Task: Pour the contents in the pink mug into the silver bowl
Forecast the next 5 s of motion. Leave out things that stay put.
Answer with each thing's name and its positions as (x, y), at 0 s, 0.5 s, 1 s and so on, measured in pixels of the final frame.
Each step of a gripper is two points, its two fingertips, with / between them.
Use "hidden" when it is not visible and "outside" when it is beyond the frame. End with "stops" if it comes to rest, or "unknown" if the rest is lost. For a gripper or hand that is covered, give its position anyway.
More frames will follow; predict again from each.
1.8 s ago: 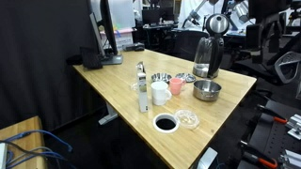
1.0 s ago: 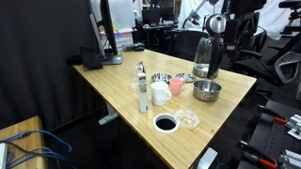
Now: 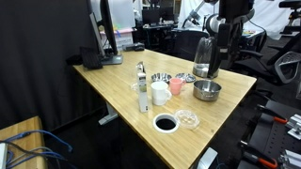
gripper: (232, 51)/(224, 59) (209, 53)/(202, 62) (208, 53)/(202, 61) (206, 58)/(201, 67) (194, 68)/(193, 75) (193, 68)/(192, 75) (192, 70)/(196, 78) (185, 73)/(190, 81) (185, 75)/(190, 83) stops

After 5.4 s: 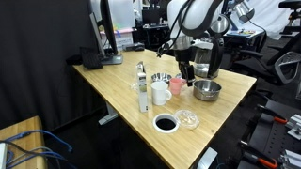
pink mug: (176, 86) (176, 86) (175, 85) (174, 83) (180, 75) (186, 68) (206, 65) (217, 69) (218, 67) (218, 65) (217, 63)
gripper: (184, 79)/(190, 86) (182, 82)/(186, 86) (183, 83)/(184, 84) (181, 81)/(182, 82) (182, 70)/(184, 72) (193, 64)/(194, 66) (215, 59)/(217, 61) (226, 64)/(228, 66) (223, 64)/(226, 66) (225, 56)/(228, 58) (226, 54)/(229, 56)

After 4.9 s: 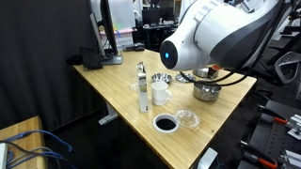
pink mug: (217, 63) hidden hidden hidden hidden hidden (219, 50) (217, 54) (216, 57) (215, 59) (215, 60)
gripper: (226, 54)/(229, 56) (225, 50)/(228, 52) (224, 48)/(227, 51) (223, 42)/(226, 44) (223, 41)/(226, 44) (223, 43)/(226, 45) (221, 47)/(224, 49) (220, 51)/(223, 53) (219, 54)/(222, 56) stops

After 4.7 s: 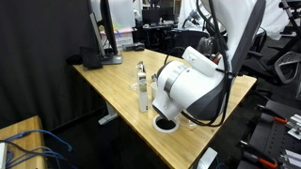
pink mug: (215, 60) (215, 60) (214, 60) hidden hidden (214, 72) (212, 74) (211, 76) (207, 77) (201, 74) (192, 78)
gripper: (218, 56)/(221, 58) (218, 56)/(221, 58) (218, 57)/(221, 59) (218, 57)/(221, 59) (219, 63)/(221, 65) (219, 70)/(221, 72) (219, 70)/(221, 73) (216, 70)/(217, 73) (213, 72)/(214, 74) (209, 69)/(209, 71) (201, 73)/(201, 75)

